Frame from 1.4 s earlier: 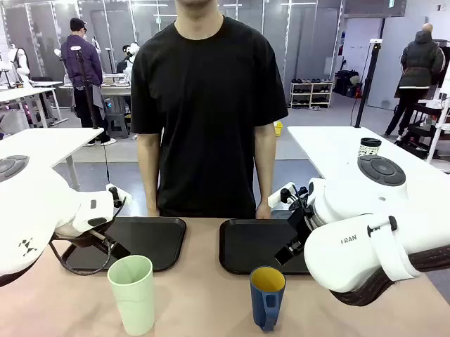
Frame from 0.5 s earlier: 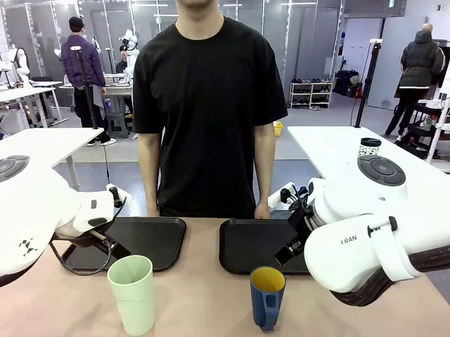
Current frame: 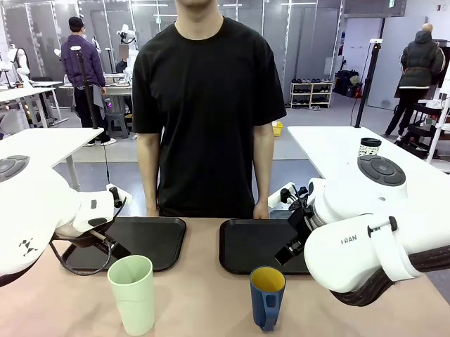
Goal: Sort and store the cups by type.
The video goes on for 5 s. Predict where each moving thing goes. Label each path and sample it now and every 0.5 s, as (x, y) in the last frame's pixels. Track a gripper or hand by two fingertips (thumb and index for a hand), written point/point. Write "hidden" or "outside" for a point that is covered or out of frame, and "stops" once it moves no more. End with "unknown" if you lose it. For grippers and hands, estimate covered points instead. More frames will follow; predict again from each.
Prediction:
hand on the left: (159, 224)/(154, 232) (159, 224)/(154, 232) (159, 224)/(154, 232) (159, 224)/(154, 232) (159, 224)/(154, 232) (160, 223)/(156, 231) (163, 219)/(158, 227) (166, 207)/(158, 215) (144, 116)/(131, 114) (163, 195)/(143, 223) (165, 195)/(144, 222)
hand on the right: (255, 222)/(259, 230) (255, 222)/(259, 230) (255, 222)/(259, 230) (255, 222)/(259, 230) (255, 222)/(260, 230) (256, 222)/(261, 230) (259, 222)/(264, 230) (262, 221)/(266, 229) (255, 218)/(259, 225) (245, 211)/(246, 216) (249, 214)/(252, 220)
robot's left gripper: (128, 260)/(106, 245) (128, 260)/(106, 245) (123, 237)/(98, 223) (139, 204)/(109, 189) (141, 201)/(111, 185) (94, 193)/(63, 183) (58, 211)/(25, 207) (60, 216)/(27, 212) stops
robot's right gripper: (303, 242)/(280, 260) (303, 242)/(280, 260) (303, 214)/(278, 229) (303, 172)/(272, 191) (310, 173)/(278, 193) (351, 190)/(319, 203) (368, 205)/(336, 212) (364, 207)/(332, 212) stops

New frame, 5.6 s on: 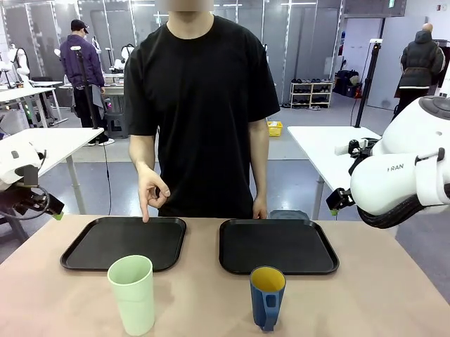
robot's left gripper: (59, 217)/(28, 210) (24, 243)/(18, 218) (19, 259)/(30, 229) (16, 258)/(27, 229) (32, 267)/(45, 236) (56, 272)/(70, 243) (73, 291)/(87, 261) (88, 302)/(100, 271) (87, 298)/(99, 267) (87, 298)/(99, 267) (86, 303)/(99, 273)

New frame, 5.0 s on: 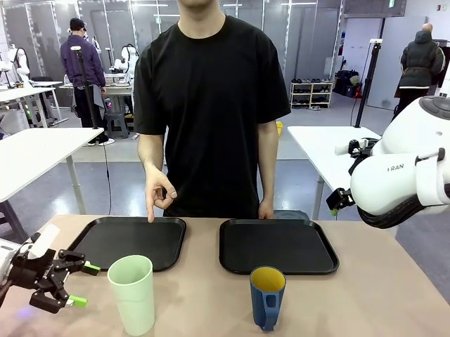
robot's left gripper: (86, 303)/(99, 273) (83, 294)/(99, 265) (87, 286)/(104, 258) (88, 287)/(105, 259) (89, 292)/(110, 265) (96, 296)/(119, 270) (105, 301)/(130, 275) (112, 300)/(137, 275) (114, 308)/(142, 283) (118, 314)/(147, 289) (124, 321)/(155, 295)

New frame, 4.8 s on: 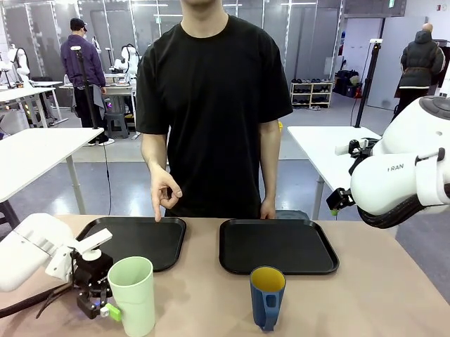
light green cup: (133, 296) (133, 298) (134, 298) (134, 297) (124, 271) (120, 264) (118, 260) stops
hand on the left: (180, 196)/(157, 221) (179, 197)/(156, 222) (178, 198)/(155, 223) (180, 189)/(170, 208) (162, 221)/(157, 229) (161, 222)/(156, 230) (161, 223)/(155, 230) (154, 194)/(146, 202) (143, 147)/(132, 155) (150, 168)/(132, 189) (150, 178)/(134, 204)
hand on the right: (262, 220)/(267, 227) (261, 220)/(266, 227) (261, 220)/(266, 227) (259, 221)/(264, 228) (256, 222)/(261, 229) (255, 221)/(260, 228) (255, 219)/(260, 226) (255, 219)/(260, 226) (254, 220)/(259, 227) (248, 217)/(252, 222) (244, 212)/(247, 219)
robot's left gripper: (122, 318)/(152, 292) (125, 324)/(157, 299) (132, 327)/(158, 307) (130, 326)/(158, 304) (126, 299)/(151, 276) (120, 280)/(142, 255) (122, 288)/(144, 264) stops

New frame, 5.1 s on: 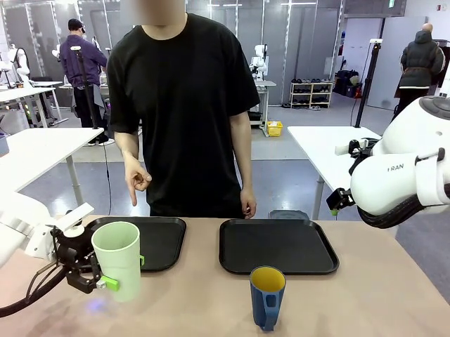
light green cup: (118, 260) (113, 253) (106, 220) (99, 187) (99, 187) (107, 198) (112, 206) (115, 213) (117, 217) stops
hand on the left: (150, 179)/(134, 205) (157, 180)/(142, 206) (164, 180)/(149, 206) (171, 180)/(155, 206) (172, 181)/(156, 207) (172, 182)/(156, 208) (172, 183)/(155, 208) (172, 183)/(156, 208) (173, 183)/(156, 208) (172, 185)/(157, 208) (170, 193)/(159, 207)
hand on the right: (244, 211)/(247, 218) (242, 216)/(247, 221) (248, 218)/(253, 225) (255, 221)/(259, 228) stops
robot's left gripper: (121, 288)/(144, 263) (115, 277)/(137, 254) (106, 226)/(121, 207) (108, 204)/(121, 188) (108, 204)/(121, 188) (115, 214)/(126, 199) (120, 222)/(130, 207) (122, 229)/(132, 215) (125, 233)/(135, 219) stops

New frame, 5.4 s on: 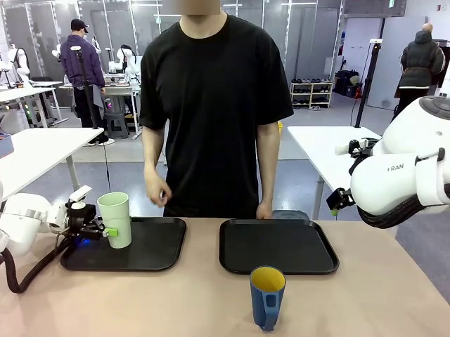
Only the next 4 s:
hand on the left: (168, 199)/(161, 206) (164, 221)/(159, 229) stops
hand on the right: (257, 223)/(262, 230) (256, 223)/(261, 230) (256, 222)/(261, 229) (257, 221)/(262, 228) (257, 221)/(262, 228) (257, 221)/(262, 228) (257, 221)/(262, 228) (256, 174)/(263, 178) (254, 55)/(267, 52)
robot's left gripper: (119, 234)/(131, 220) (117, 234)/(129, 220) (110, 238)/(122, 224) (91, 235)/(101, 220) (79, 238)/(86, 221) (78, 241)/(85, 224) (78, 241)/(84, 224) (78, 241)/(84, 224) (73, 242)/(81, 223)

